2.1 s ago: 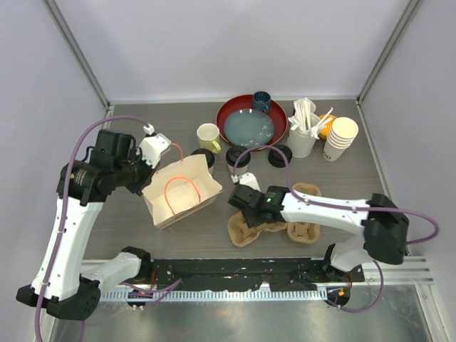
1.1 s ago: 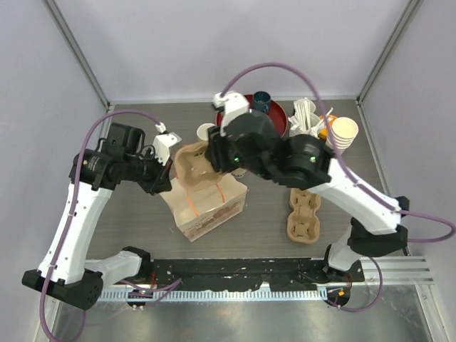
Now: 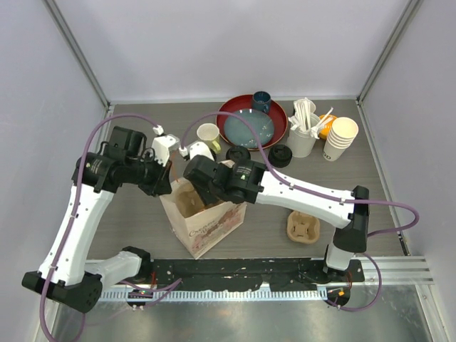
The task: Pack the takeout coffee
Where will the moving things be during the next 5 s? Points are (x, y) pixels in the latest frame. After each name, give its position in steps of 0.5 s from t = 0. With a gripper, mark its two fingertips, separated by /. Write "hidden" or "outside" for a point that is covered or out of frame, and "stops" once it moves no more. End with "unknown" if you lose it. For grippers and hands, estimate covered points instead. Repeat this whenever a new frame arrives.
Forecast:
paper bag with orange handles: (204, 212) (203, 212) (204, 209) (204, 208) (205, 211) (206, 214) (205, 217) (201, 217) (189, 212) (183, 211) (182, 211)
brown pulp cup carrier: (200, 199) (202, 210) (203, 213) (204, 215) (207, 217) (209, 219) (208, 220) (203, 220) hidden hidden hidden
robot's left gripper: (171, 190)/(171, 190) (168, 188)/(168, 188) (173, 188)/(173, 188) (175, 191)/(175, 191) (173, 191)/(173, 191) (176, 192)/(176, 192) (174, 196)/(174, 196) (165, 198)/(165, 198) (157, 193)/(157, 193) (147, 191)/(147, 191) (146, 191)/(146, 191)
robot's right gripper: (204, 194)/(212, 189) (210, 215)/(217, 209) (214, 223)/(221, 217) (216, 229)/(227, 221) (207, 232)/(226, 216) (194, 213)/(215, 197) (187, 200)/(207, 182) (188, 186)/(210, 165) (224, 131)/(251, 122) (233, 140)/(245, 135) (225, 151)/(233, 147)

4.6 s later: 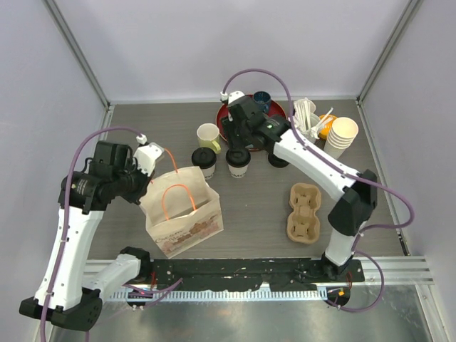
paper bag with orange handles: (182, 211) (182, 211) (182, 211) (183, 210) (192, 211) (202, 214) (208, 216) (212, 216) (215, 217) stops
brown pulp cup carrier: hidden hidden hidden hidden (200, 218) (204, 219) (209, 220) (212, 220) (215, 220) stops
white coffee cup with black lid: (238, 162) (238, 162) (238, 162) (239, 162) (241, 150) (227, 156) (204, 188) (191, 204) (195, 212) (201, 217) (201, 218)
robot's left gripper: (146, 191)/(146, 191) (146, 192)/(146, 192) (147, 192)/(147, 192) (147, 192)/(147, 192) (160, 194)/(160, 194) (171, 194)/(171, 194) (178, 195)/(178, 195) (180, 195)/(180, 195) (180, 195)/(180, 195) (184, 195)/(184, 195) (186, 196)/(186, 196)
robot's right gripper: (229, 143)/(240, 138) (223, 150)/(231, 147) (227, 154)/(233, 151) (231, 153)/(231, 153) (239, 145)/(239, 145) (229, 147)/(229, 147) (202, 192)/(202, 192) (186, 206)/(186, 206) (195, 217)/(195, 217) (202, 223)/(202, 223) (201, 227)/(201, 227)

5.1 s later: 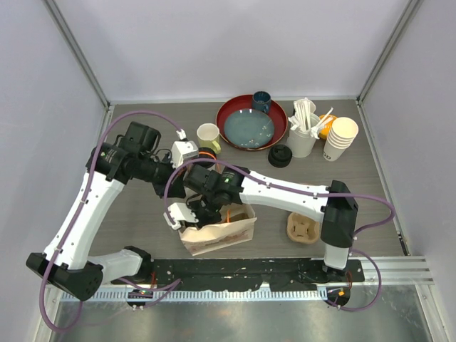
paper bag with orange handles: (216, 220) (214, 221) (213, 221) (218, 223) (220, 223) (218, 222) (217, 221) (215, 219) (217, 217) (225, 215) (213, 209)
robot's left gripper: (186, 196)/(186, 196) (186, 195)/(186, 195) (186, 195)/(186, 195) (185, 195)/(185, 195) (184, 195)/(184, 195) (184, 194)/(184, 194) (184, 195)/(184, 195) (184, 195)/(184, 195) (189, 194)/(189, 194) (197, 188)/(197, 188) (185, 190)/(185, 190)
robot's right gripper: (200, 228)/(200, 228) (197, 229)/(197, 229) (200, 234)/(195, 223) (198, 224)/(192, 207) (195, 219)/(189, 195) (191, 215)/(191, 191) (189, 211)/(194, 186) (193, 212)/(198, 187) (206, 203)/(213, 176) (222, 190)/(235, 164) (239, 155)/(264, 135)

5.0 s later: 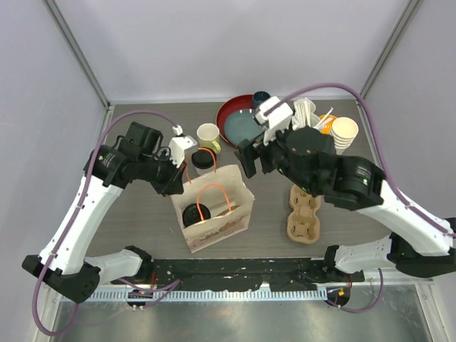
paper bag with orange handles: (212, 208) (198, 204) (182, 197) (167, 194) (160, 194) (161, 193) (163, 193) (167, 192) (175, 192) (186, 190) (206, 193)
white coffee cup with black lid: (197, 218) (184, 214) (168, 209) (154, 207) (148, 207) (149, 207) (151, 207) (155, 206) (162, 204) (172, 202) (191, 203)
white coffee cup with black lid: (204, 162) (204, 162) (204, 162) (204, 162) (204, 162) (205, 163) (205, 163) (206, 164) (218, 164) (237, 153) (253, 134)
robot's left gripper: (183, 191)/(183, 191) (167, 183)/(167, 183) (150, 178)/(150, 178) (131, 179)/(131, 179) (123, 180)/(123, 180) (124, 181)/(124, 181) (126, 181)/(126, 181) (130, 181)/(130, 181) (139, 179)/(139, 179) (153, 177)/(153, 177) (176, 178)/(176, 178)
robot's right gripper: (237, 150)/(263, 132) (228, 138)/(251, 126) (213, 143)/(231, 132) (204, 146)/(218, 138) (203, 157)/(210, 145) (204, 170)/(204, 158) (200, 169)/(200, 162) (201, 166)/(201, 165) (213, 164)/(213, 164) (230, 154)/(230, 153) (254, 131)/(254, 131)

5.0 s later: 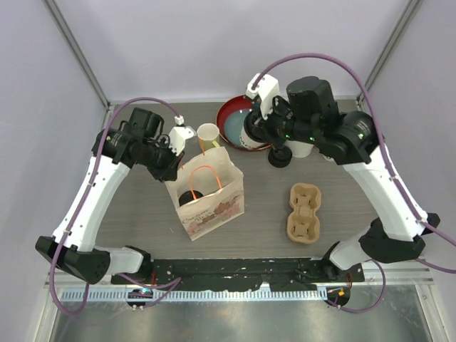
white coffee cup with black lid: (253, 133) (222, 154) (217, 178) (216, 183) (217, 186) (219, 190) (221, 194) (222, 195) stops
robot's right gripper: (254, 131)/(254, 131) (212, 156)/(212, 156) (213, 183)/(213, 183) (214, 186)/(214, 186) (221, 199)/(221, 199) (219, 200)/(219, 200) (217, 201)/(217, 201) (217, 207)/(219, 197) (214, 202)/(217, 187) (213, 198)/(215, 180) (209, 194)/(211, 173)

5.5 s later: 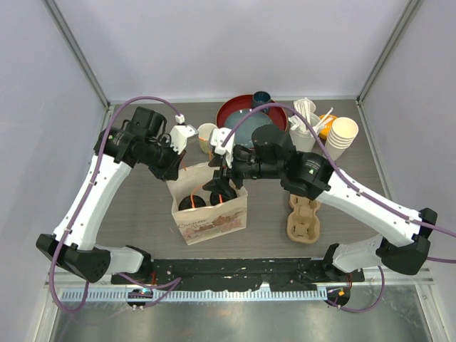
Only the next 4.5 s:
white paper-wrapped straw: (318, 124) (318, 124) (318, 124) (318, 124) (314, 124) (313, 124) (309, 123) (311, 115) (284, 111) (240, 120)
robot's left gripper: (178, 177)/(178, 177) (175, 176)/(179, 180) (163, 164)/(178, 178) (134, 158)/(157, 170) (134, 158)/(157, 168) (137, 159)/(160, 169) (139, 159)/(161, 170) (140, 159)/(162, 170) (141, 163)/(162, 173) (140, 164)/(161, 175)
robot's right gripper: (203, 186)/(208, 165) (254, 120)/(269, 113) (306, 103)/(315, 103) (305, 104)/(309, 103) (303, 109)/(307, 108) (304, 108)/(309, 106) (305, 109)/(305, 109) (315, 98)/(315, 98) (283, 79)/(283, 79) (224, 127)/(224, 127)

